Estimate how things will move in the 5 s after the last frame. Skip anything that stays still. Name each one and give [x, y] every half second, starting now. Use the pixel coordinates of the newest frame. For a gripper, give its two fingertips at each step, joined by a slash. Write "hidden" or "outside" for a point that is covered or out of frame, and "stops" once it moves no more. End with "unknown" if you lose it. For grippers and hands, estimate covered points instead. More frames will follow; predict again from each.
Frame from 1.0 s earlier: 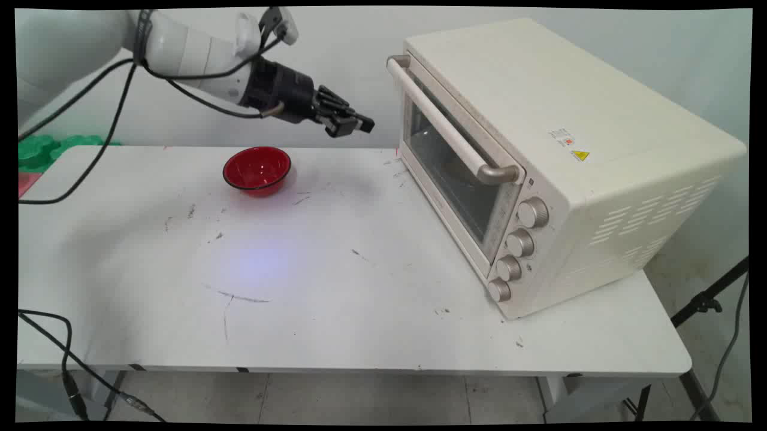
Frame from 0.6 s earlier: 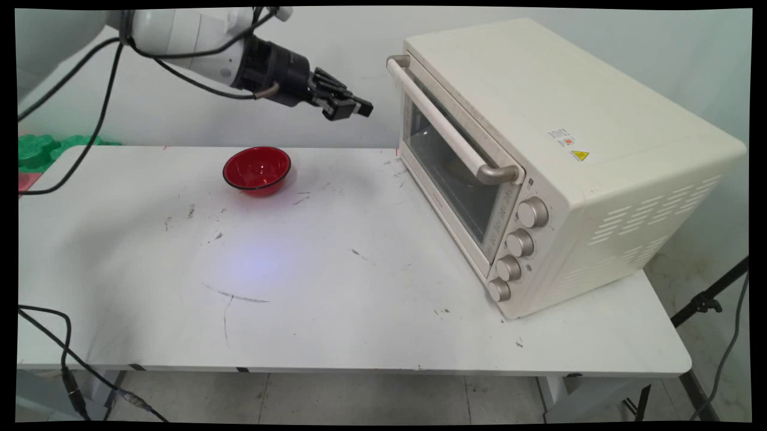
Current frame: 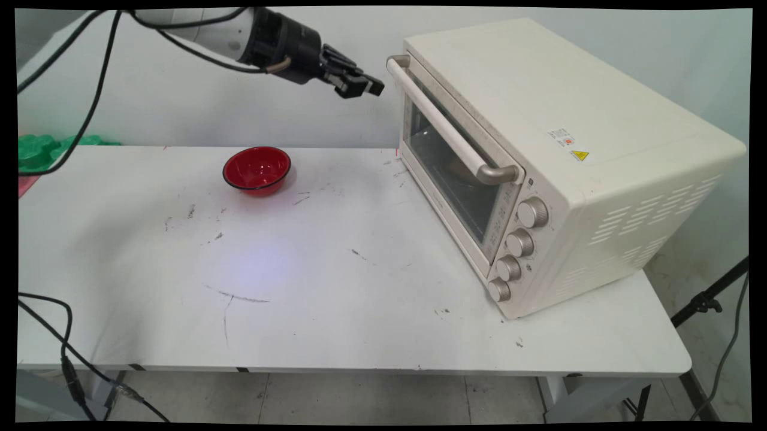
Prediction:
glass oven door with handle: [454, 162] [454, 162] [454, 162] [454, 162] [454, 162] [451, 164] [440, 167] [425, 174] [413, 185] [402, 197] [393, 207]
black robot gripper: [381, 89]/[366, 87] [400, 80]/[387, 78] [418, 80]/[406, 79] [431, 88]/[421, 86] [436, 93]/[428, 92] [431, 102]/[422, 100] [415, 113]/[405, 111] [393, 125]/[383, 122] [374, 142]/[365, 141] [357, 161]/[348, 161] [342, 177]/[333, 178]

